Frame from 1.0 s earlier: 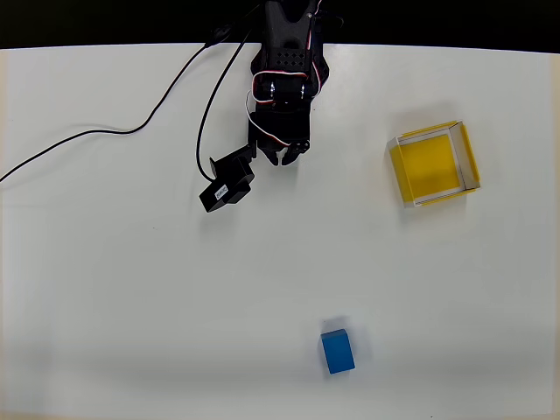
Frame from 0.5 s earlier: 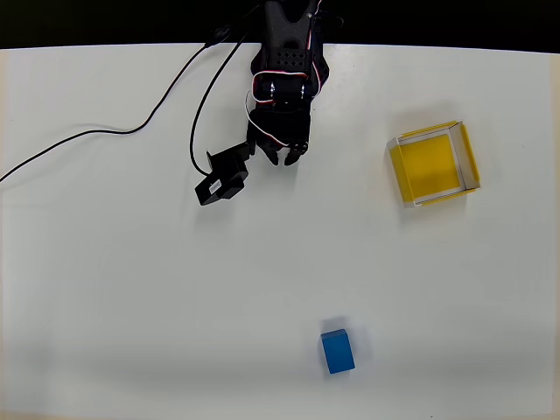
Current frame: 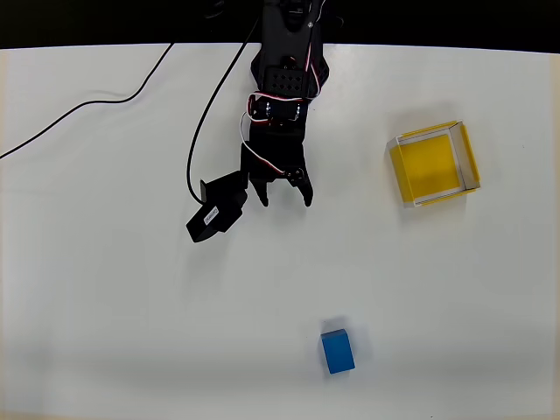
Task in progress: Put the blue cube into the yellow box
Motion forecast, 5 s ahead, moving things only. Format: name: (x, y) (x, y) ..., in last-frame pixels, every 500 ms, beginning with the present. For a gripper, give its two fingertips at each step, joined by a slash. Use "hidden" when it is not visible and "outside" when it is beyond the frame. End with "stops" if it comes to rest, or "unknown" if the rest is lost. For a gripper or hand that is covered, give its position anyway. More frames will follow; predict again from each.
blue cube: (338, 351) (338, 351) (338, 351) (338, 351) (337, 351) (333, 354) (330, 357) (319, 363) (338, 360) (439, 296) (449, 246)
gripper: (268, 207)/(301, 208) (260, 282)/(317, 286) (272, 340)/(331, 341) (286, 358)/(342, 355) (304, 367)/(359, 363) (316, 362)/(364, 357) (315, 364)/(342, 360) (305, 369)/(327, 366) (322, 369)/(346, 365) (430, 310)/(454, 296) (484, 221)/(502, 201)

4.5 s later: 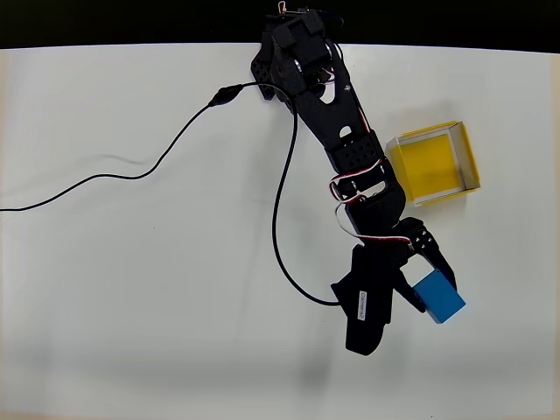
blue cube: (439, 296) (449, 246) (458, 196) (456, 166) (442, 162) (436, 159) (431, 156) stops
gripper: (430, 310)/(454, 296) (484, 221)/(502, 201) (464, 181)/(483, 164) (443, 171)/(462, 157) (426, 166)/(442, 150) (436, 178)/(462, 153) (451, 222)/(473, 202) (360, 252)/(381, 245) (291, 224)/(308, 223) (273, 179)/(285, 179) (276, 163)/(285, 164)

